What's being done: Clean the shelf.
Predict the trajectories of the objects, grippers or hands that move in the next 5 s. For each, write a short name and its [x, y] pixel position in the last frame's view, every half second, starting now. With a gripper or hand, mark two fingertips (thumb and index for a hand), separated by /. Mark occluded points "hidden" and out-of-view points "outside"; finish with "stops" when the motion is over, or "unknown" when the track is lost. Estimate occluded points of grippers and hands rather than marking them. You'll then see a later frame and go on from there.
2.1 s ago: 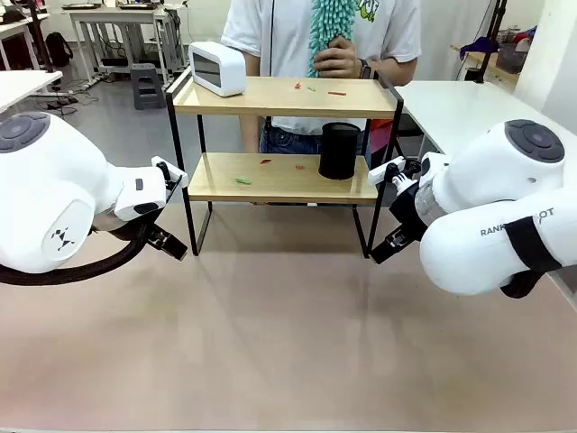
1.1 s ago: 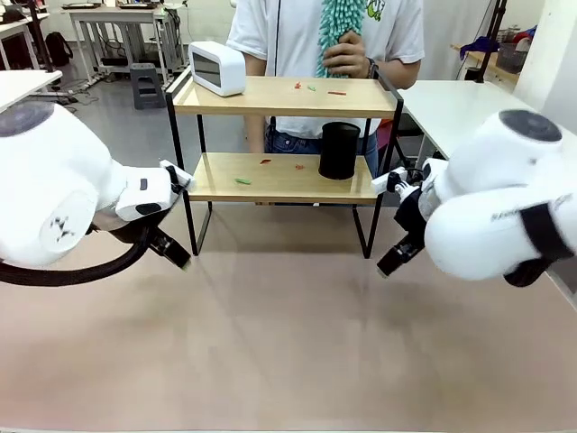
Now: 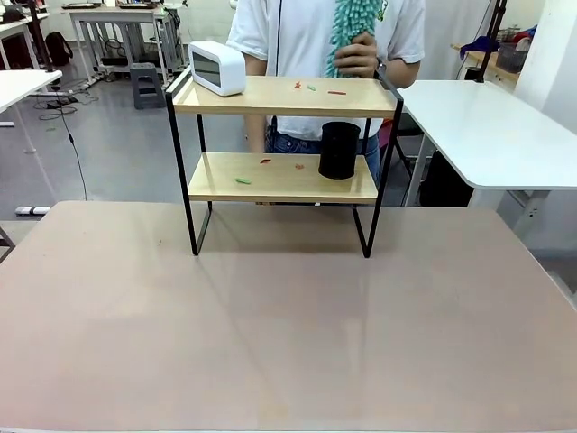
teal microfiber duster: [354, 25] [432, 58] [442, 90] [437, 116] [438, 117] [438, 119] [439, 119] [439, 119] [458, 124] [509, 140] [539, 167]
hand on the right: [352, 39]/[335, 52] [397, 76]/[385, 85] [409, 89]/[398, 100] [413, 95]/[401, 109] [412, 96]/[400, 110] [412, 97]/[400, 111] [412, 97]/[401, 111] [414, 97]/[402, 111] [409, 116]/[401, 129] [394, 165]/[393, 177] [376, 191]/[379, 203]
robot's right gripper: outside outside outside outside [492, 140]/[495, 87] [449, 144]/[449, 96] [440, 124]/[441, 112] [443, 120]/[443, 117] [443, 125]/[443, 118] [521, 125]/[521, 118] outside

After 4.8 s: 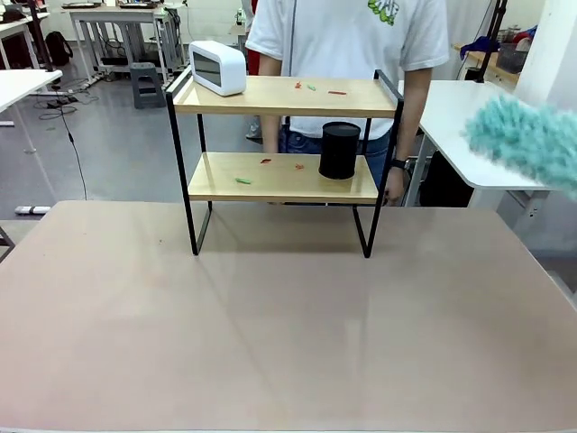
teal microfiber duster: [539, 150] [539, 194] [539, 186] [539, 186] [539, 186] [545, 122] [500, 65] [487, 65] [446, 59] [418, 63] [408, 79]
white digital clock: [217, 69] [217, 69] [217, 69] [217, 69] [227, 41] [325, 5] [321, 7] [325, 9] [336, 5] [350, 3] [367, 3]
hand on the left: [281, 195]/[278, 205] [256, 196]/[252, 206] [252, 196]/[249, 206] [253, 195]/[250, 205] [258, 194]/[254, 204] [253, 195]/[251, 205] [257, 195]/[254, 205] [257, 195]/[254, 205] [262, 195]/[259, 205] [270, 195]/[267, 205] [281, 195]/[278, 205]
hand on the right: [385, 195]/[389, 206] [362, 185]/[365, 198] [360, 183]/[362, 198] [242, 34]/[220, 8] [253, 51]/[227, 25] [340, 4]/[311, 1] [333, 6]/[308, 3] [337, 10]/[314, 7] [347, 7]/[324, 4] [361, 4]/[337, 1] [379, 2]/[352, 0]
robot's right gripper: outside outside outside outside outside outside [561, 105]/[556, 102] [536, 106]/[531, 104] [497, 92]/[491, 91] [435, 80]/[428, 78] [424, 100]/[417, 98]

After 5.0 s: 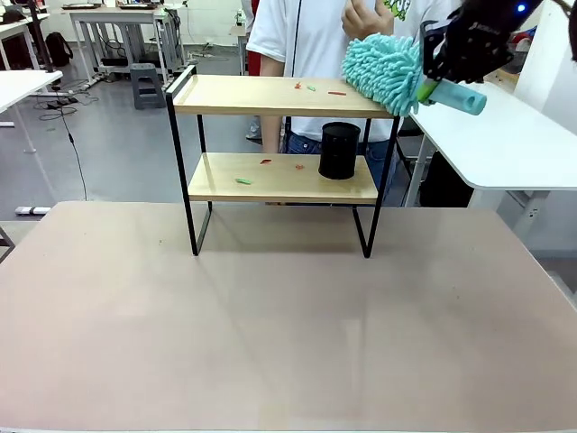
teal microfiber duster: [408, 79] [372, 79] [335, 75] [356, 74] [379, 73] [442, 74] [518, 117] [509, 95] [431, 77] [371, 73] [341, 90]
small orange-red scrap: [298, 86] [298, 86] [268, 88] hidden hidden [220, 100] [220, 100] [220, 100] [220, 100] [220, 100] hidden
short green scrap: [311, 88] [311, 88] hidden hidden hidden [225, 103] [225, 103] [225, 103] [225, 103] [225, 103] hidden
thin red strip: [337, 93] [325, 92] hidden hidden hidden [253, 102] [253, 102] [253, 102] [253, 102] [253, 102] hidden
robot's right gripper: [424, 100]/[417, 98] [390, 98]/[383, 97] [361, 92]/[355, 91] [403, 99]/[402, 96] [440, 89]/[441, 87] [501, 99]/[500, 95] outside outside [460, 58]/[455, 56] [388, 96]/[383, 94] [358, 105]/[353, 103]

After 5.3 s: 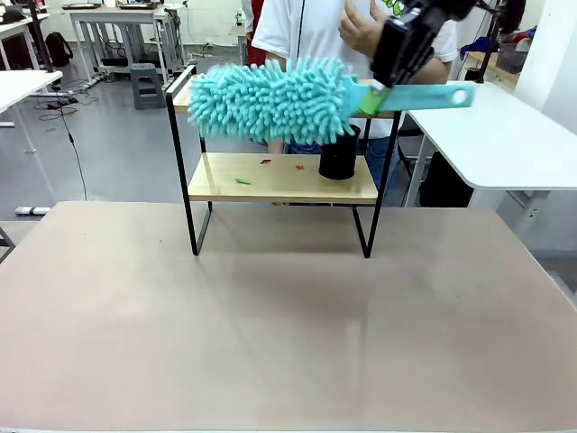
teal microfiber duster: [323, 100] [404, 85] [486, 71] [529, 143] [541, 209] [545, 186] [545, 186] [545, 186] [507, 198] [459, 203] [421, 198]
white digital clock: [362, 3] [359, 3] [357, 3] [317, 10] [263, 34] [234, 67] stops
black cylindrical cup: [339, 151] [339, 151] [339, 151] [339, 151] [339, 151] [338, 149] [333, 143] [330, 64] [324, 11] [318, 8] [315, 6]
hand on the left: [285, 196]/[282, 206] [284, 196]/[281, 206] [283, 196]/[280, 206] [282, 195]/[278, 205] [277, 195]/[274, 205] [270, 196]/[267, 206] [261, 196]/[257, 206] [255, 196]/[252, 206] stops
hand on the right: [372, 2]/[347, 0] [370, 2]/[345, 0] [368, 2]/[343, 0] [333, 19]/[311, 2] [288, 37]/[277, 7] [277, 48]/[278, 29] [326, 107]/[322, 108] [346, 53]/[335, 61] [340, 1]/[324, 6] [332, 0]/[316, 5] [329, 0]/[313, 5]
robot's right gripper: [367, 112]/[364, 112] [442, 103]/[442, 102] [550, 88]/[552, 84] outside outside outside outside outside outside [483, 237]/[477, 238] [442, 224]/[436, 225]

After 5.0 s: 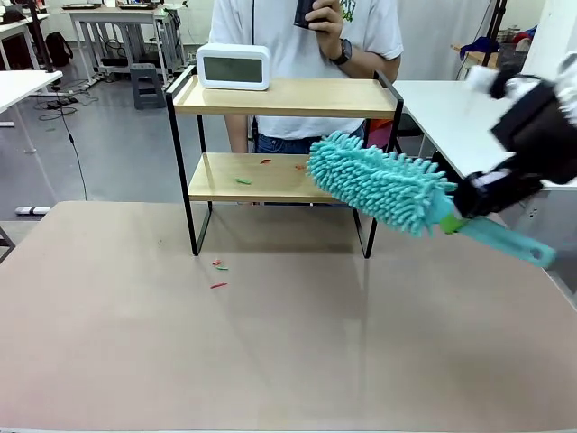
teal microfiber duster: [421, 198] [375, 185] [339, 177] [317, 176] [296, 176] [282, 178] [292, 196] [303, 213] [367, 211] [481, 190] [499, 187]
black cylindrical cup: [315, 6] [312, 5] [310, 5] [310, 6] [311, 7] [315, 7] [334, 6] [353, 6] [366, 6] [356, 6] [343, 5]
dark red scrap: [265, 161] [265, 161] [265, 161] [259, 162] [244, 164] [230, 166] [219, 168] [209, 171] stops
round orange scrap: [299, 167] [299, 167] [296, 167] [282, 166] [257, 167] [237, 167] hidden hidden [268, 295] stops
long green scrap: [243, 181] [243, 181] [243, 181] [243, 181] [243, 181] [243, 181] hidden hidden [213, 266] stops
hand on the left: [251, 196]/[248, 206] [249, 196]/[246, 206] [248, 196]/[245, 206] [247, 196]/[244, 206] [247, 196]/[244, 206] [249, 196]/[247, 206] [262, 195]/[259, 205] [274, 194]/[271, 204] [285, 194]/[282, 204] [277, 195]/[273, 205] [269, 196]/[265, 206]
hand on the right: [329, 0]/[313, 5] [326, 0]/[309, 3] [324, 0]/[308, 3] [325, 0]/[308, 3] [325, 0]/[308, 4] [329, 0]/[312, 5] [349, 0]/[333, 4] [370, 0]/[354, 3] [384, 0]/[368, 5] [374, 0]/[358, 4] [360, 0]/[343, 3]
robot's right gripper: [442, 224]/[436, 225] [387, 197]/[381, 196] [347, 206]/[341, 204] [329, 198]/[323, 197] [310, 202]/[304, 200] [295, 206]/[290, 205] [311, 215]/[306, 214] [324, 229]/[320, 228] [410, 236]/[408, 234] [564, 248]/[565, 244] outside

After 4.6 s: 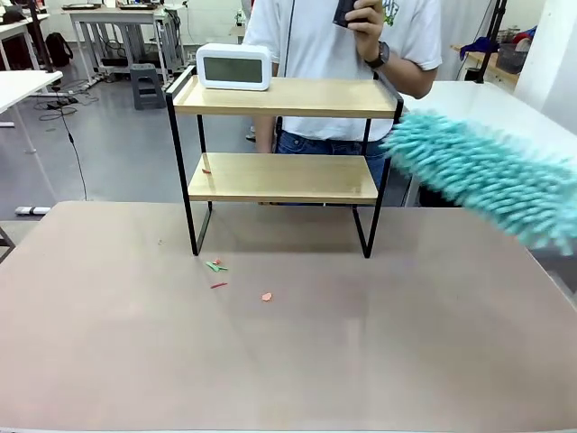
teal microfiber duster: [505, 185] [498, 188] [450, 192] [363, 191] [319, 186] [286, 185] [249, 184] [238, 179] [316, 204] [430, 235] [491, 244]
black cylindrical cup: [353, 5] [341, 5] [335, 5] [339, 4] [340, 3] [341, 3] [342, 3] hidden [338, 6] stops
dark red scrap: [206, 171] [206, 171] [206, 171] [206, 171] [206, 171] [206, 171] [197, 203] [187, 250] stops
hand on the right: [371, 0]/[354, 4] [357, 0]/[340, 3] [351, 0]/[334, 3] [354, 0]/[338, 2] [356, 0]/[340, 2] [357, 0]/[341, 2] [358, 0]/[341, 2] outside [352, 0]/[335, 7] stops
robot's right gripper: outside outside [506, 230]/[503, 228] [375, 215]/[370, 214] [361, 211]/[356, 210] [316, 203]/[311, 202] [268, 212]/[263, 211] [255, 203]/[249, 202] [324, 214]/[319, 213] [492, 270]/[491, 267] outside

